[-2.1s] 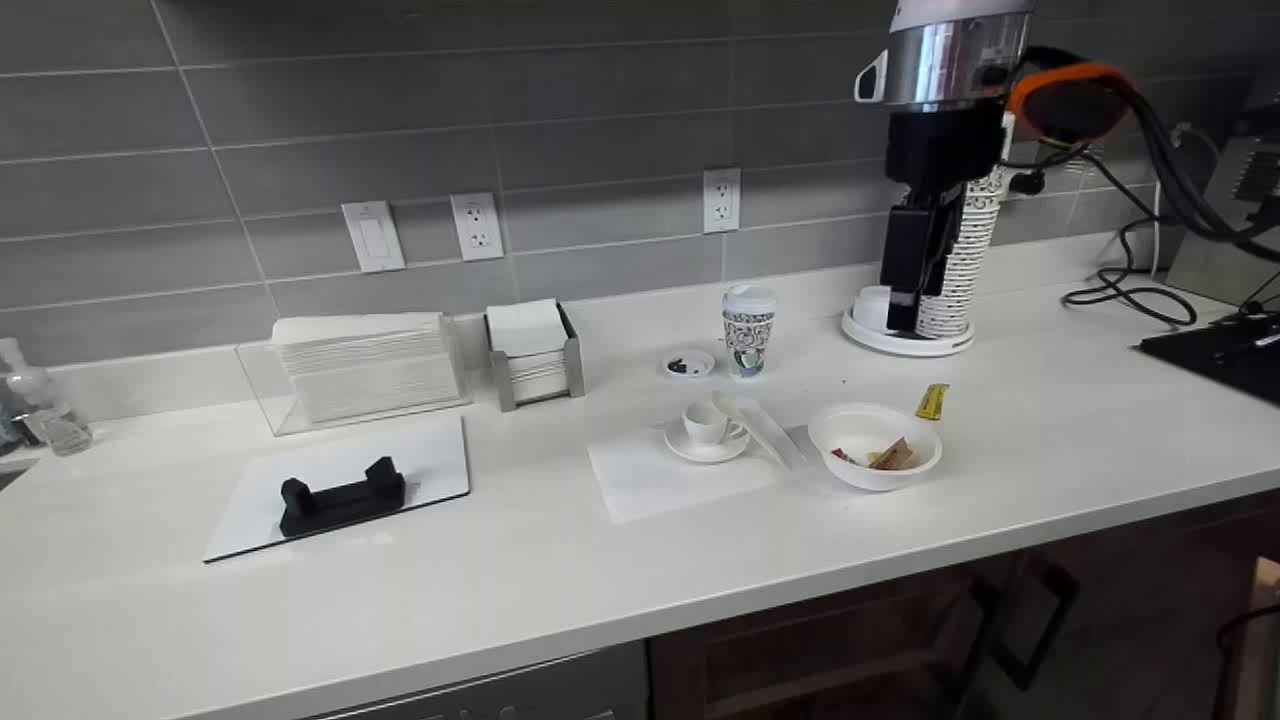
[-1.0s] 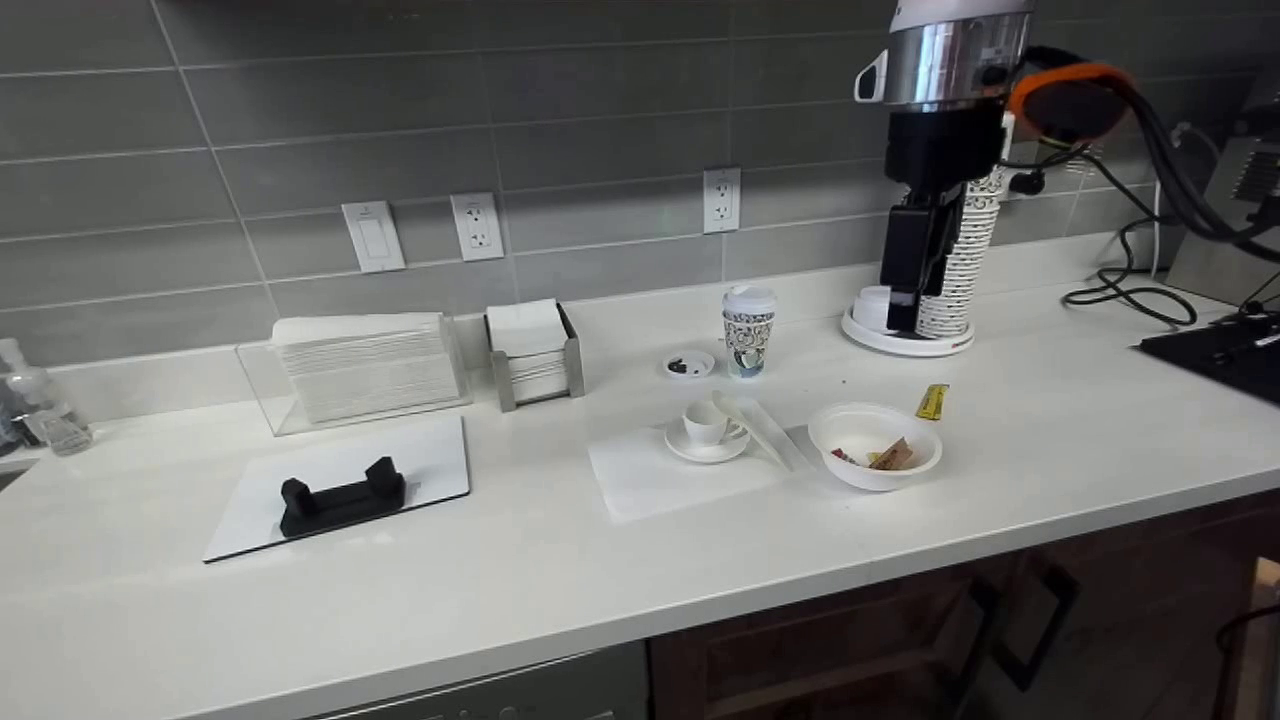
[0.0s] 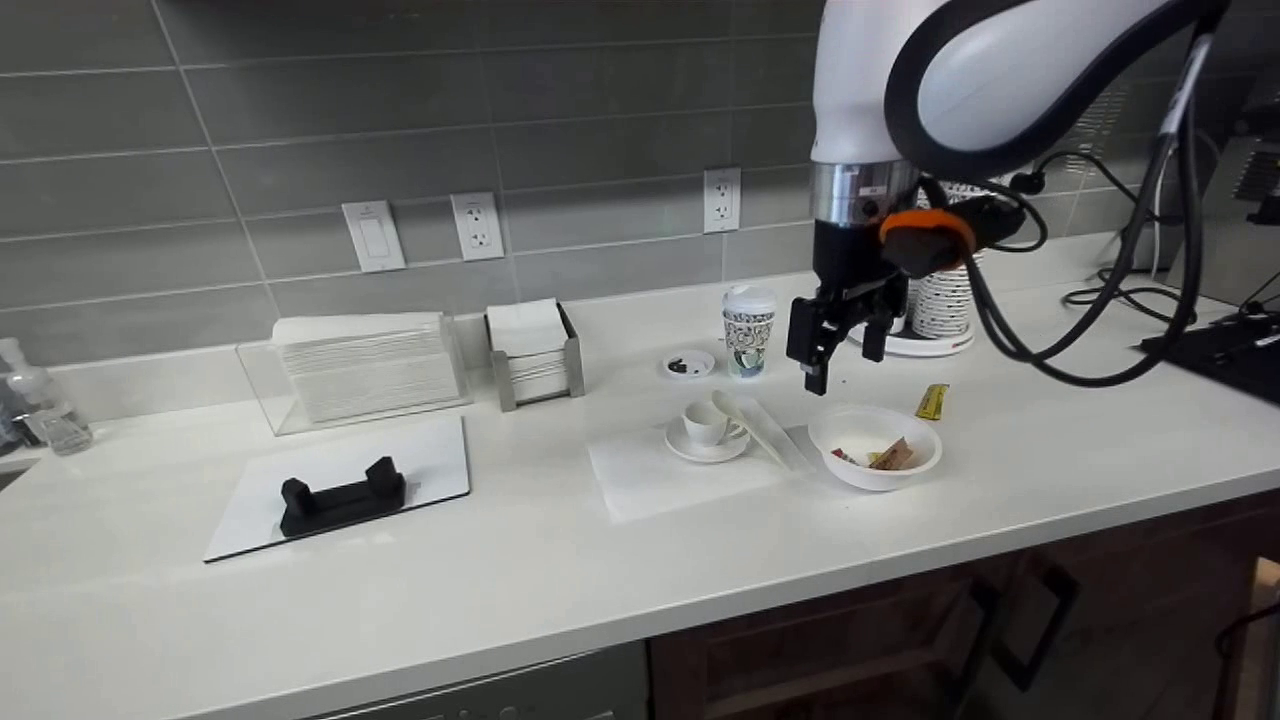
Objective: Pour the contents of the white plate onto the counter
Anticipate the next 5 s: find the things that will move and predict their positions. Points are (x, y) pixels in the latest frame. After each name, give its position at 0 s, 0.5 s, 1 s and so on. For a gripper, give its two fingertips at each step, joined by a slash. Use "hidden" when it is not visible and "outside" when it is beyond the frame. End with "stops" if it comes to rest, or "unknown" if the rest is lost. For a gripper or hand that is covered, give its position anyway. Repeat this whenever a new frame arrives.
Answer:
white bowl: (874, 446) (874, 446) (874, 446) (869, 438) (865, 428) (870, 413) (894, 379) (929, 346) (947, 334) (935, 336) (907, 330)
brown sugar packet: (894, 456) (894, 456) (894, 456) (886, 439) (880, 421) (880, 408) (904, 371) (930, 344) hidden hidden hidden
gripper: (870, 359)/(817, 390) (859, 402)/(799, 430) (840, 417)/(778, 437) (826, 433)/(789, 444) (808, 435)/(798, 438) (814, 404)/(808, 405) (844, 356)/(838, 357) (894, 319)/(888, 319) (917, 309)/(913, 309) (918, 306)/(914, 305) (896, 294)/(893, 291)

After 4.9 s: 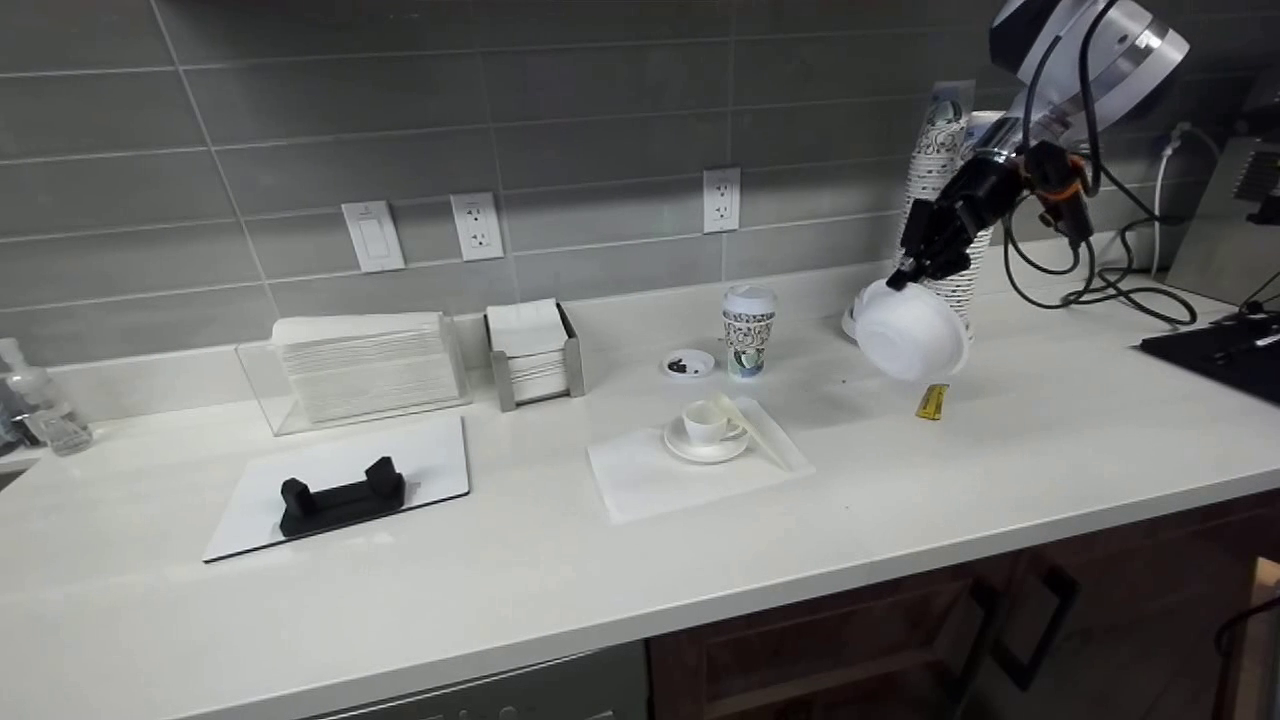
white bowl: (910, 332) (893, 320) (906, 314) (911, 310) (908, 310) (916, 324) (932, 346) (949, 369) (953, 372) (956, 373) (952, 386)
gripper: (899, 297)/(897, 293) (889, 285)/(887, 280) (911, 275)/(911, 269) (921, 271)/(922, 265) (912, 275)/(911, 270) (886, 288)/(884, 285) (878, 325)/(873, 324) (906, 349)/(901, 350) (915, 349)/(909, 351) (915, 350)/(909, 352) (903, 370)/(897, 372)

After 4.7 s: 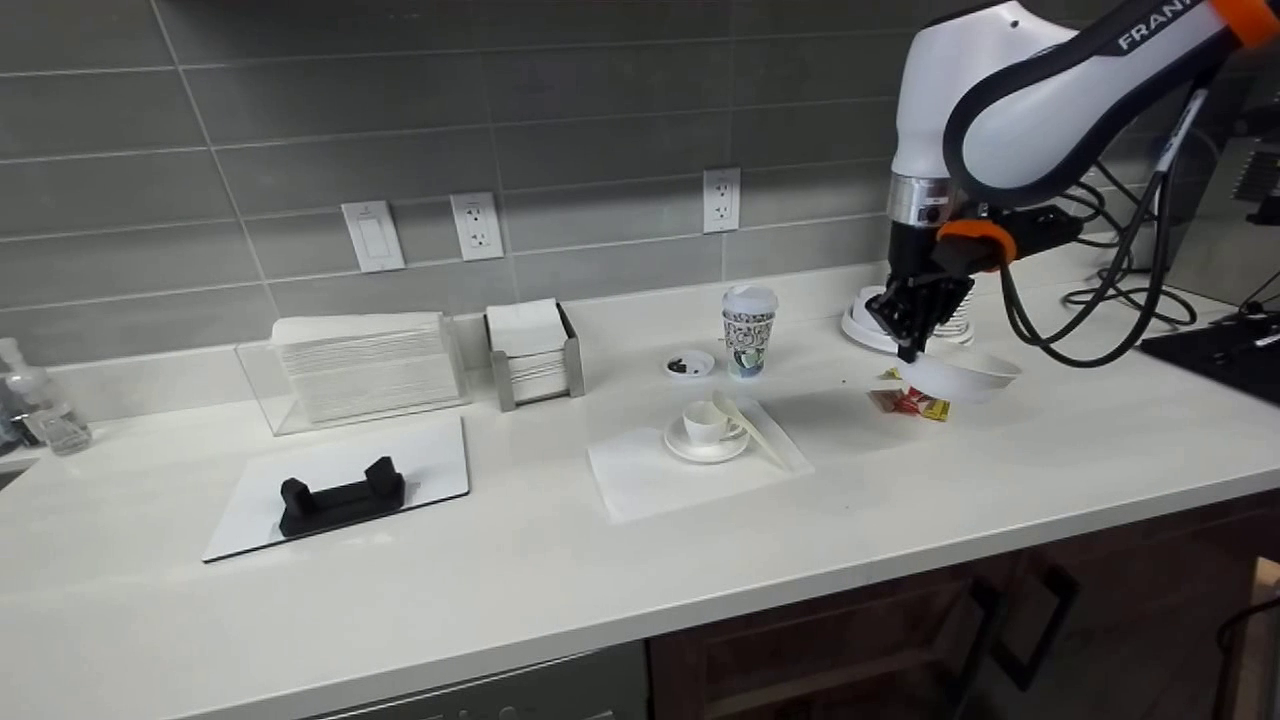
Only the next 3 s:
white bowl: (958, 374) (946, 396) (927, 419) (900, 432) (878, 436) stops
gripper: (912, 357)/(907, 359) (896, 382)/(890, 384) (872, 404)/(866, 406) (846, 423)/(839, 425) (823, 431)/(817, 434) (839, 410)/(800, 425) (902, 346)/(840, 382)

